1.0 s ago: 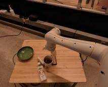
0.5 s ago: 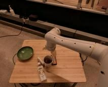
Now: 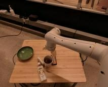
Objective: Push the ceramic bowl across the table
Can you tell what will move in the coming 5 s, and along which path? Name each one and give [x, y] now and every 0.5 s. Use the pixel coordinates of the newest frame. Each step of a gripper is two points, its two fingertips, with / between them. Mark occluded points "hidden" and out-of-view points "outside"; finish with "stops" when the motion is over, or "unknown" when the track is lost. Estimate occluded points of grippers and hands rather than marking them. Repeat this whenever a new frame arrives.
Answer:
robot's right gripper: [54, 57]/[44, 50] [54, 57]/[44, 50] [54, 57]/[44, 50] [51, 48]/[41, 42] [39, 42]/[29, 35] [32, 45]/[22, 38] [29, 46]/[22, 40] [26, 46]/[25, 45] [26, 49]/[26, 49] [26, 50]/[25, 50] [27, 50]/[27, 50]

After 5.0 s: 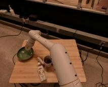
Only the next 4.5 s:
green ceramic bowl: [25, 53] [25, 53] [28, 53] [31, 52] [37, 52] [44, 53] [51, 55] [57, 58] [61, 62] [61, 63]
dark snack bar: [54, 60] [54, 60] [54, 60] [54, 60] [54, 60] [55, 61] [57, 63] [61, 68] [63, 73] [63, 74]
robot's right gripper: [27, 50]/[27, 50] [29, 52]/[28, 51] [32, 52]/[32, 52] [36, 51]/[36, 50] [42, 53]/[42, 53] [49, 55]/[49, 54] [55, 58]/[55, 57] [60, 62]/[59, 62] [63, 69]/[63, 68] [63, 73]/[62, 65]

